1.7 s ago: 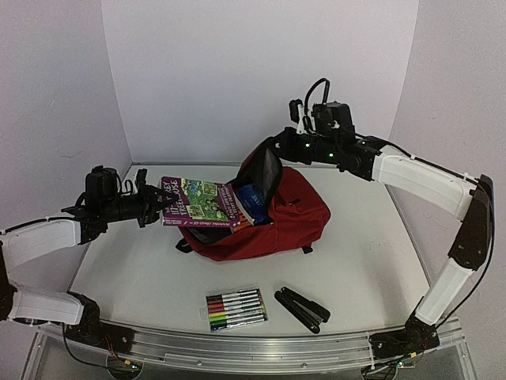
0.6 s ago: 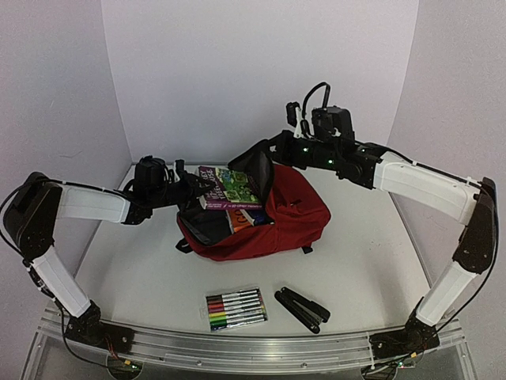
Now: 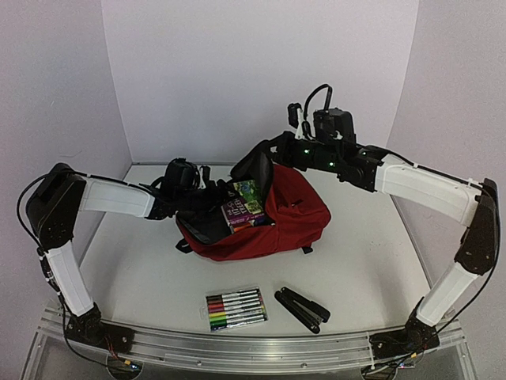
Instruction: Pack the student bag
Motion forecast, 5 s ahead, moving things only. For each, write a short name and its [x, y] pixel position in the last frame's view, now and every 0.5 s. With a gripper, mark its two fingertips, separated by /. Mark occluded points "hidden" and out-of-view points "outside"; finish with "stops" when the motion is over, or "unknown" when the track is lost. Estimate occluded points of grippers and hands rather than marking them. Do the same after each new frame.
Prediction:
purple paperback book: [249, 201] [250, 202] [264, 198] [274, 197] [275, 198] [276, 199] [274, 197] [270, 191] [277, 197] [277, 201] hidden
red backpack: [257, 212] [257, 212] [259, 212] [264, 212] [263, 213] [262, 215] [263, 215] [266, 213] [277, 219] stops
orange book: [255, 214] [255, 214] [257, 212] [262, 212] [263, 211] [263, 211] [263, 209] [264, 206] [279, 213] stops
robot's left gripper: [225, 207]/[239, 195] [221, 204]/[230, 198] [241, 204]/[247, 200] [248, 205]/[260, 199] [185, 188]/[209, 182] [200, 215]/[219, 215] [209, 220]/[210, 220] [229, 227]/[229, 227] [261, 249]/[267, 247] [217, 208]/[232, 199] [200, 219]/[215, 207]
robot's right gripper: [263, 148]/[263, 148] [263, 147]/[263, 147] [263, 147]/[263, 147] [269, 149]/[269, 149] [291, 155]/[291, 155] [302, 180]/[302, 180] [301, 224]/[301, 224] [311, 187]/[311, 187] [310, 186]/[312, 186] [320, 177]/[339, 185] [255, 177]/[269, 177]

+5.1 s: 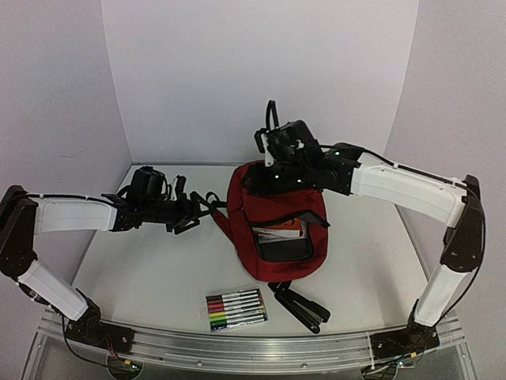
red backpack: [277, 219] [277, 219] [276, 219] [278, 217] [279, 216] [280, 216] [285, 219] [291, 222] stops
robot's left gripper: [199, 221]/[214, 210] [200, 233]/[214, 220] [201, 234]/[215, 220] [203, 235]/[217, 221] [205, 238]/[218, 224] [205, 239]/[218, 224] [216, 225]/[229, 210] [232, 224]/[245, 209] [240, 222]/[243, 219] stops
robot's right gripper: [245, 182]/[259, 181] [222, 195]/[236, 192] [236, 201]/[249, 198] [245, 201]/[258, 198] [255, 201]/[259, 200] [255, 198]/[255, 198] [256, 204]/[256, 204] [257, 217]/[258, 217] [253, 210]/[261, 210] [249, 210]/[259, 210] [254, 213]/[254, 213]

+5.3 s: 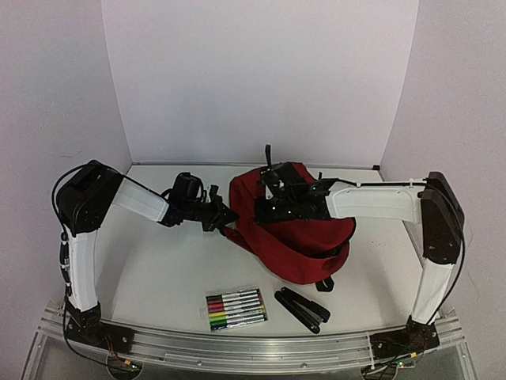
red backpack: [289, 222] [272, 219] [259, 215] [259, 215] [260, 215] [260, 215] [260, 215] [256, 213] [246, 211] [241, 210] [241, 210]
robot's left gripper: [237, 217]/[237, 217] [221, 206]/[221, 205] [212, 186]/[213, 185] [187, 189]/[198, 177] [212, 234]/[227, 223] [222, 236]/[237, 223] [230, 238]/[235, 234] [212, 224]/[213, 223] [184, 206]/[184, 205] [174, 209]/[184, 197] [181, 236]/[195, 222]
robot's right gripper: [258, 212]/[258, 212] [261, 232]/[261, 232] [258, 237]/[258, 237] [251, 241]/[251, 241] [248, 244]/[248, 244] [247, 245]/[247, 245] [246, 245]/[246, 245] [247, 242]/[247, 242] [255, 239]/[255, 239] [254, 237]/[254, 237] [239, 240]/[239, 240]

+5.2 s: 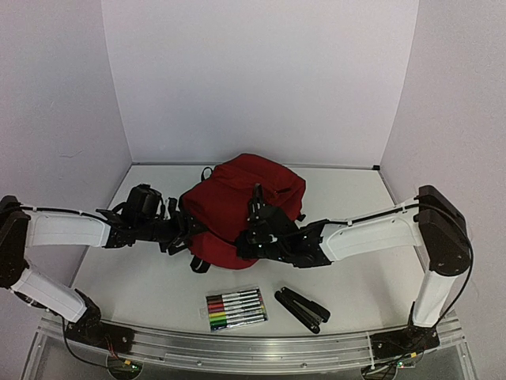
red backpack: [241, 211] [241, 211] [242, 211] [237, 210] [234, 210] [240, 214] [245, 220] [241, 222] stops
robot's left gripper: [192, 242]/[206, 228] [204, 238]/[220, 224] [211, 232]/[212, 231] [194, 224]/[194, 224] [184, 223]/[186, 221] [198, 216]/[217, 219] [212, 211]/[234, 225] [191, 187]/[216, 201] [250, 217]/[269, 233] [264, 237]/[278, 253] [257, 258]/[257, 258]
robot's right gripper: [238, 241]/[238, 241] [238, 241]/[238, 241] [245, 245]/[245, 245] [261, 229]/[261, 229] [277, 219]/[277, 219] [282, 226]/[282, 226] [281, 226]/[281, 226] [281, 226]/[281, 226] [282, 225]/[282, 225] [283, 224]/[283, 224] [289, 219]/[289, 219]

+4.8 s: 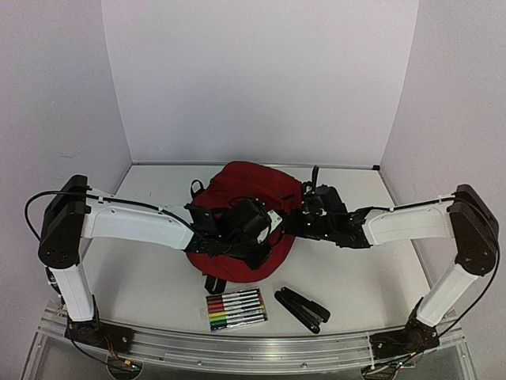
robot's left gripper: [263, 248]/[268, 253] [245, 261]/[245, 261] [218, 238]/[241, 245] [180, 238]/[205, 223] [198, 233]/[203, 227] [187, 204]/[187, 204] [202, 178]/[206, 175] [168, 193]/[184, 180] [176, 241]/[191, 225] [189, 235]/[195, 228] [188, 237]/[188, 236]
robot's right gripper: [287, 221]/[287, 221] [293, 213]/[293, 213] [289, 202]/[300, 205] [291, 167]/[313, 176] [284, 175]/[292, 177] [295, 185]/[295, 185] [293, 224]/[293, 224] [283, 210]/[301, 211] [253, 233]/[269, 231] [252, 233]/[254, 232] [256, 208]/[256, 208]

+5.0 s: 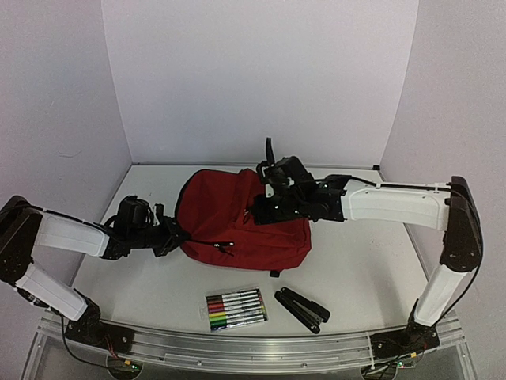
robot's left gripper: [188, 236]/[188, 236] [186, 238]/[186, 237] [183, 238]/[184, 238] [169, 246]/[183, 236] [187, 200]/[213, 193] [224, 199]/[251, 198] [228, 200]/[232, 200] [230, 206]/[230, 206] [227, 200]/[244, 196] [231, 199]/[243, 198] [233, 199]/[237, 198]
robot's right gripper: [256, 210]/[256, 210] [260, 189]/[260, 189] [263, 174]/[263, 174] [257, 169]/[274, 170] [285, 174]/[307, 179] [285, 204]/[297, 207] [289, 207]/[289, 207] [296, 197]/[296, 197] [291, 187]/[312, 190] [275, 192]/[298, 192] [249, 194]/[276, 191]

